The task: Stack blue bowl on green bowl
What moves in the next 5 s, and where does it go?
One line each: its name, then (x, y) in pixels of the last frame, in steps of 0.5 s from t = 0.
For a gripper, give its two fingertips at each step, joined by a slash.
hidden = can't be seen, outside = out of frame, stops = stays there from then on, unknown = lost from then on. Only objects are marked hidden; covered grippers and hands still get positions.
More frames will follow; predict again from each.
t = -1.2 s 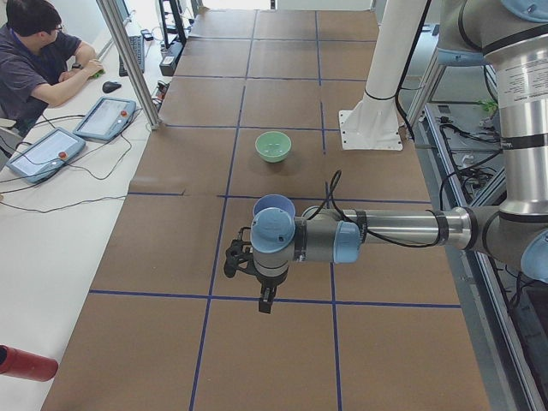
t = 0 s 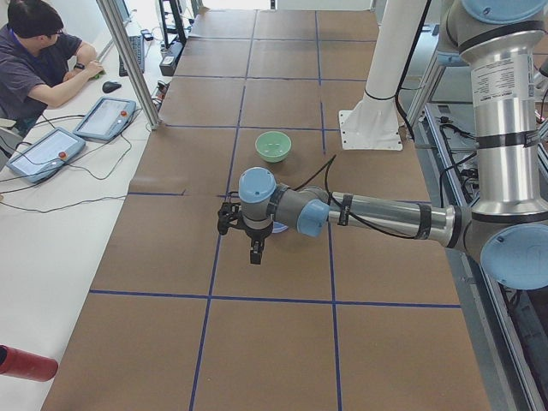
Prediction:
blue bowl: (274, 212) (273, 213) (273, 214) (270, 214) (265, 198) (258, 162) (264, 145) (274, 136) (273, 139) stops
black robot gripper: (255, 264)/(257, 256) (262, 252)/(263, 245) (269, 241)/(269, 235) (272, 234)/(272, 228) (270, 216)/(269, 212) (266, 177)/(264, 174) (273, 157)/(271, 155) (285, 146)/(282, 143) (284, 149)/(281, 146) stops

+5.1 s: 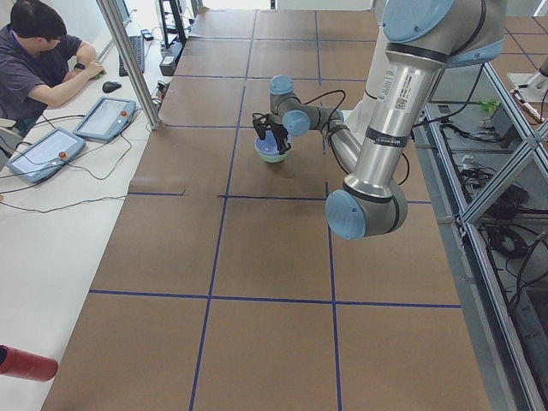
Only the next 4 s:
black robot gripper: (284, 153)/(280, 150) (278, 151)/(275, 146) (265, 186)/(265, 180) (248, 245)/(252, 237) (262, 295)/(265, 286) (273, 330)/(276, 321) stops

